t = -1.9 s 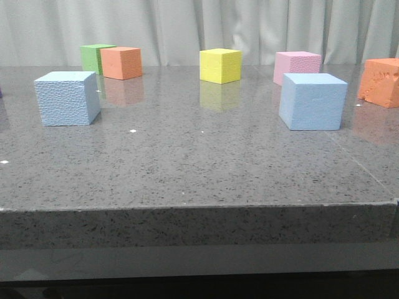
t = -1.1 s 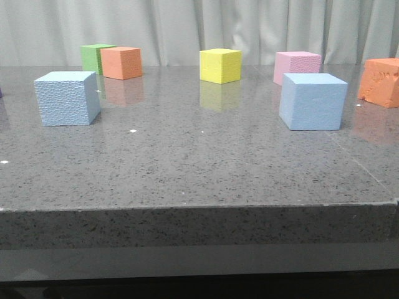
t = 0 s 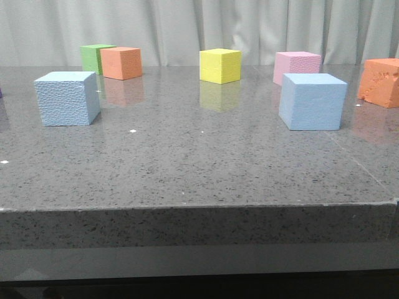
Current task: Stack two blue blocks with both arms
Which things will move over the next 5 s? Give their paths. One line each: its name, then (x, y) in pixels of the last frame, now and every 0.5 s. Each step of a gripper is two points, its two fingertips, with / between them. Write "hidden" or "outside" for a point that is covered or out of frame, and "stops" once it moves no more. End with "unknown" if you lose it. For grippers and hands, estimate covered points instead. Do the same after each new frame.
light blue foam block: (312, 101) (312, 101) (312, 101) (312, 101) (312, 101) (312, 101) (312, 101) (313, 101) (313, 101) (312, 101) (307, 93)
robot's right gripper: outside outside outside outside outside outside outside outside (299, 38)/(346, 40) (285, 78)/(330, 81) (286, 87)/(324, 89)

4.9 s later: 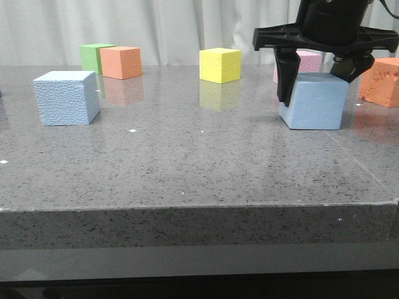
light blue foam block: (313, 100) (280, 61) (213, 87) (211, 92) (211, 96) stops
robot's left gripper: outside outside outside outside outside outside outside outside outside outside (19, 28)/(59, 29)
robot's right gripper: (286, 90)/(324, 92) (251, 47)/(289, 52) (189, 76)/(226, 79) (184, 85)/(230, 88) outside outside outside outside stops

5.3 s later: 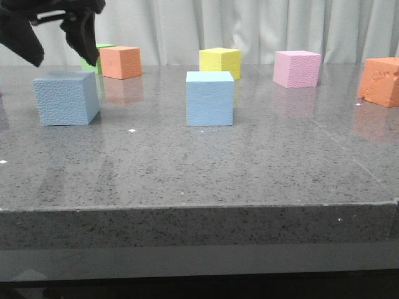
light blue foam block: (67, 98) (65, 97) (112, 75) (159, 53) (197, 36) (202, 43) (207, 49) (209, 52) stops
robot's left gripper: (43, 60)/(81, 60) (56, 97)/(90, 97) (91, 55)/(118, 55) outside/(201, 5) (213, 33)/(214, 51) (223, 37)/(224, 54) (225, 43)/(226, 61) (225, 23)/(228, 43) outside outside outside

